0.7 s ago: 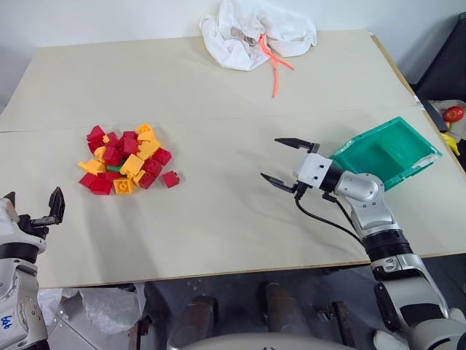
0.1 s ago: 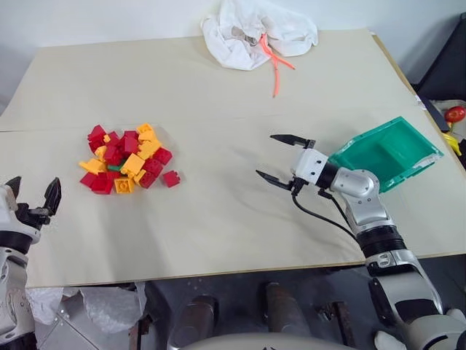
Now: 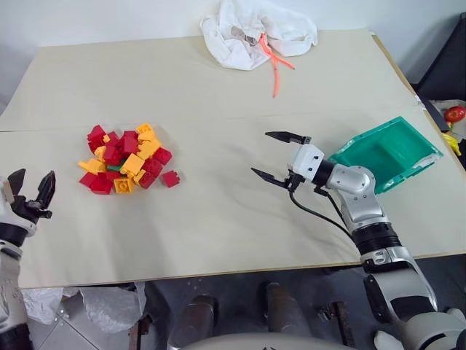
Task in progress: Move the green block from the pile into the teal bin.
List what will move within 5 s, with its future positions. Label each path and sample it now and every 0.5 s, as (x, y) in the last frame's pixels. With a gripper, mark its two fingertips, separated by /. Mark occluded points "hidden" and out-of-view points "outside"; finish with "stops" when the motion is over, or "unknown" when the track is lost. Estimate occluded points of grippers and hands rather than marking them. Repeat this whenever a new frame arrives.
red block: (170, 179) (176, 180) (181, 182) (185, 184) stops
red block: (162, 156) (172, 158) (183, 159) (191, 160) (191, 161) (190, 161) (189, 162) (189, 161) stops
red block: (146, 179) (156, 189) (166, 198) (173, 206) stops
red block: (152, 168) (158, 171) (163, 174) (167, 177) stops
yellow block: (133, 167) (141, 176) (149, 185) (155, 192) (155, 193) (154, 193) (153, 194) (153, 194) (153, 193) (154, 192) (156, 191)
left gripper: (24, 168)/(53, 171) (63, 165)/(84, 166) (103, 161)/(116, 162) (121, 153)/(127, 153) (114, 161)/(127, 164) (106, 170)/(127, 174) (107, 166)/(127, 172) (109, 155)/(119, 161) (107, 153)/(118, 163) (108, 153)/(119, 164) (112, 149)/(121, 160)
right gripper: (264, 133)/(250, 168) (262, 134)/(248, 168) (259, 134)/(245, 168) (256, 135)/(242, 169) (256, 134)/(242, 168) (256, 132)/(242, 167) (255, 132)/(242, 167) (253, 135)/(246, 170) stops

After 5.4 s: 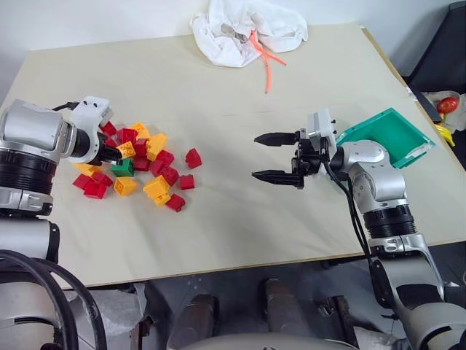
green block: (122, 168) (122, 167) (133, 159) (192, 138) (262, 174) (266, 175) (269, 174) (278, 164) (334, 138) (384, 130) hidden
long yellow block: (156, 146) (155, 146) (161, 145) (188, 140) stops
yellow block: (125, 186) (124, 186) (125, 185) (130, 182) (130, 182) hidden (135, 179) (133, 181) hidden (128, 184) (129, 184)
left gripper: (115, 147)/(122, 157) (121, 153)/(134, 165) (137, 154)/(148, 167) (191, 134)/(201, 149) (254, 163)/(263, 186) (229, 153)/(239, 182) (204, 164)/(216, 202) (197, 168)/(205, 212) (214, 151)/(219, 195) (206, 135)/(214, 175) (178, 125)/(193, 162)
right gripper: (254, 140)/(251, 174) (254, 139)/(251, 173) (259, 140)/(256, 174) (286, 145)/(279, 177) (312, 150)/(300, 181) (310, 158)/(293, 187) (286, 165)/(270, 185) (282, 163)/(271, 172) (338, 136)/(325, 145) (366, 129)/(351, 145) (334, 131)/(317, 161)

